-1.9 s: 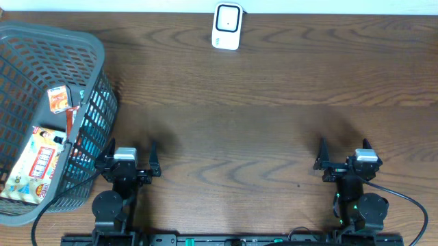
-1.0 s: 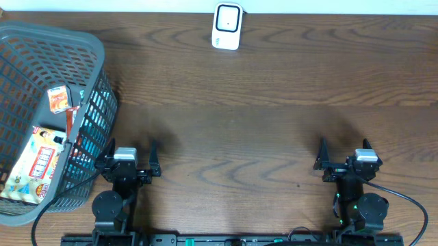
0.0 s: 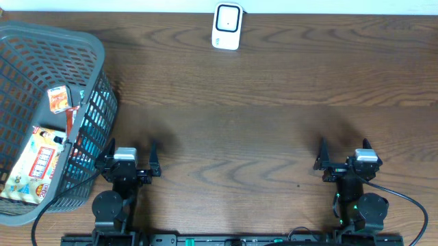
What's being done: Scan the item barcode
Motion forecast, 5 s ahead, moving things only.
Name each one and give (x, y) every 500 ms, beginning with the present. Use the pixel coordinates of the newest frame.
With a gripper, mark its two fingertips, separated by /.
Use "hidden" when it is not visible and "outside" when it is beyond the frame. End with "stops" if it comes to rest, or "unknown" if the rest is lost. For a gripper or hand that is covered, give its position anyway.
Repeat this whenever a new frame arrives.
robot's left gripper: (116, 139)/(153, 141) (116, 139)/(153, 141) (116, 139)/(153, 141) (116, 139)/(153, 141) (116, 139)/(153, 141) (116, 138)/(153, 140) (123, 137)/(160, 142) (118, 121)/(158, 128) (132, 118)/(168, 124) (74, 86)/(119, 76) (11, 138)/(32, 99)

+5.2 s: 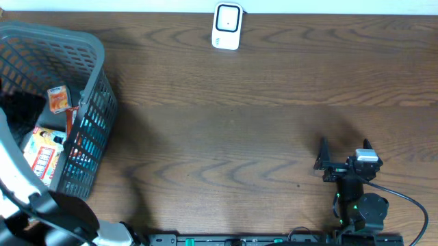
yellow snack bag: (36, 165) (36, 165) (36, 166) (33, 161) (29, 139) (48, 159) (46, 161) (46, 161) (42, 141) (90, 115) (170, 93)
red wrapped snack bar: (73, 131) (73, 131) (71, 131) (68, 128) (79, 110) (86, 109) stops
robot's left gripper: (20, 149)/(38, 113) (31, 179)/(44, 146) (41, 178)/(47, 159) (43, 172)/(44, 171) (8, 143)/(8, 141) outside (37, 175)/(41, 140) (42, 184)/(47, 154) (43, 156)/(43, 154) outside (151, 71)/(152, 70)

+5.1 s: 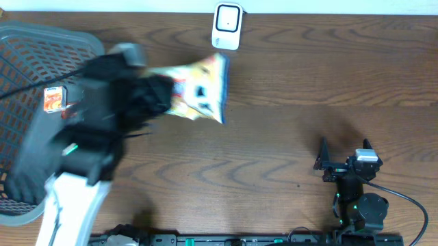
yellow snack bag: (186, 88) (219, 124) (209, 129) (208, 134) (202, 140) stops
robot's left gripper: (178, 83)/(180, 83) (212, 115)/(213, 116) (207, 117)/(208, 118) (202, 123)/(210, 129) (183, 109)/(210, 126) (150, 51)/(191, 66) (109, 41)/(111, 41) (16, 50)/(19, 48) (34, 123)/(41, 110) (47, 137)/(73, 119) (57, 150)/(87, 140)

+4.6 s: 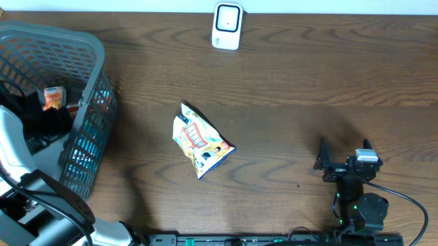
blue mouthwash bottle: (85, 147) (83, 148) (82, 149) (81, 150) (80, 150) (78, 149) (57, 133) (43, 112) (115, 111) (186, 109) (243, 111)
robot's left gripper: (49, 141)/(77, 126) (60, 153)/(91, 143) (67, 158)/(98, 149) (59, 160)/(87, 142) (63, 164)/(89, 145) (64, 162)/(82, 148) (42, 138)/(61, 123) outside/(21, 94) (47, 68)/(66, 56) (192, 72)/(210, 68) (237, 109)/(256, 108)

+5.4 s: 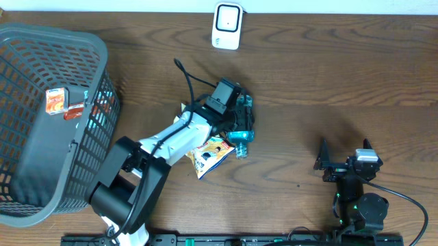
yellow snack bag: (201, 141) (192, 139) stops
blue mouthwash bottle: (241, 124) (232, 133) stops
robot's left gripper: (233, 121)/(252, 120) (221, 127)/(241, 127) (218, 129)/(239, 129) (222, 127)/(252, 130) (237, 96)/(238, 96) (145, 44)/(190, 45) (4, 52)/(48, 22) (25, 105)/(48, 72) (69, 125)/(87, 98) (80, 120)/(90, 106) (81, 112)/(82, 111)

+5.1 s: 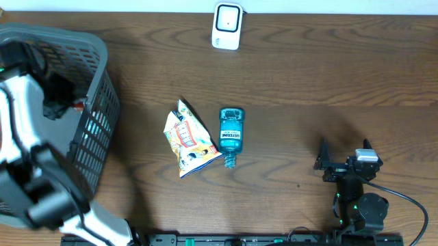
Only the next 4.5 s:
red wrapped snack bar: (81, 106) (109, 97) (178, 108) (247, 119) (261, 127) (264, 131) stops
robot's left gripper: (71, 103)/(72, 102) (52, 61)/(53, 60) (195, 65)/(197, 65) (255, 109)/(257, 109) (264, 121)/(270, 123) (254, 111)/(283, 122) (203, 58)/(241, 67) (56, 18)/(108, 6) (5, 86)/(38, 54) (62, 110)/(91, 90)

